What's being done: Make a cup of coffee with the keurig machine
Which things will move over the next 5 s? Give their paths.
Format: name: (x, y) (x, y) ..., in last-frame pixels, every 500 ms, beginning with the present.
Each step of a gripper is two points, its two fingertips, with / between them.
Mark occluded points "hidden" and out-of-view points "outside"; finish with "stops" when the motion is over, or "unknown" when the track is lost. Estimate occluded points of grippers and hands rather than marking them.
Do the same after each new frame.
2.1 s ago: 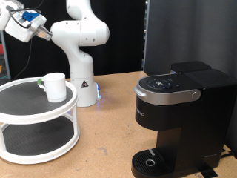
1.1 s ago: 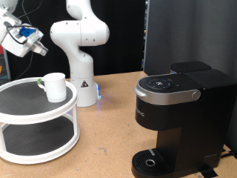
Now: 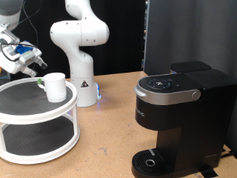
white mug with green tape on handle: (54, 88) (54, 88) (54, 88) (54, 88) (56, 84) (56, 73) (56, 66) (66, 74) (76, 80) (86, 84) (95, 91)
gripper: (39, 65)/(43, 62) (39, 78)/(47, 71) (42, 84)/(50, 77) (41, 85)/(50, 78) (44, 84)/(49, 79) (46, 80)/(47, 79) (45, 67)/(46, 66) (45, 64)/(46, 63) (59, 74)/(60, 73) (74, 81)/(75, 80) (80, 83)/(80, 82)

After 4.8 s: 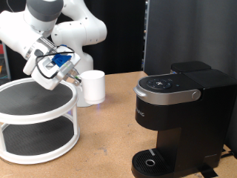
white mug with green tape on handle: (92, 87) (100, 98) (108, 114) (110, 124) (112, 128) (117, 129) (126, 131) (135, 134) (143, 138) (147, 144) (149, 148)
gripper: (79, 83)/(80, 82) (83, 85)/(83, 84) (92, 98)/(93, 97) (98, 111)/(99, 110) (99, 119)/(99, 118) (101, 123)/(102, 121) (107, 122)/(108, 121) (116, 125)/(117, 124) (125, 127)/(125, 126) (132, 131)/(133, 130) (136, 138)/(136, 137)

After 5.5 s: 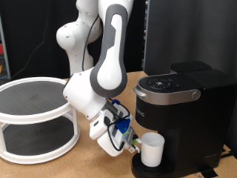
gripper: (137, 143)/(138, 142) (133, 147)/(135, 138) (124, 141)/(129, 125) (113, 127)/(116, 111) (111, 118)/(113, 102) (113, 98)/(115, 84) (113, 89)/(114, 75) (117, 80)/(118, 67) (116, 61)/(116, 49) (112, 71)/(109, 57) (108, 76)/(102, 61)

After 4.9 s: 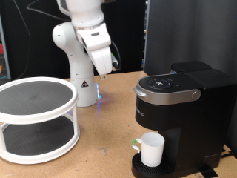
gripper: (110, 73)/(104, 57) (103, 76)/(94, 63) (105, 75)/(96, 64) (121, 63)/(112, 55) (127, 62)/(116, 53) (146, 56)/(136, 46) (167, 54)/(155, 45) (170, 59)/(157, 48) (166, 65)/(154, 54) (162, 74)/(158, 70) (159, 79)/(159, 78)

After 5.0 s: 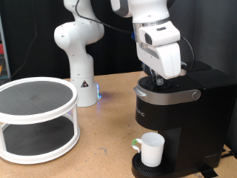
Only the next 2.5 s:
gripper: (159, 79)/(159, 78) (159, 84)/(158, 84) (158, 84)/(158, 84) (155, 84)/(155, 84) (155, 83)/(155, 83) (157, 84)/(157, 84)

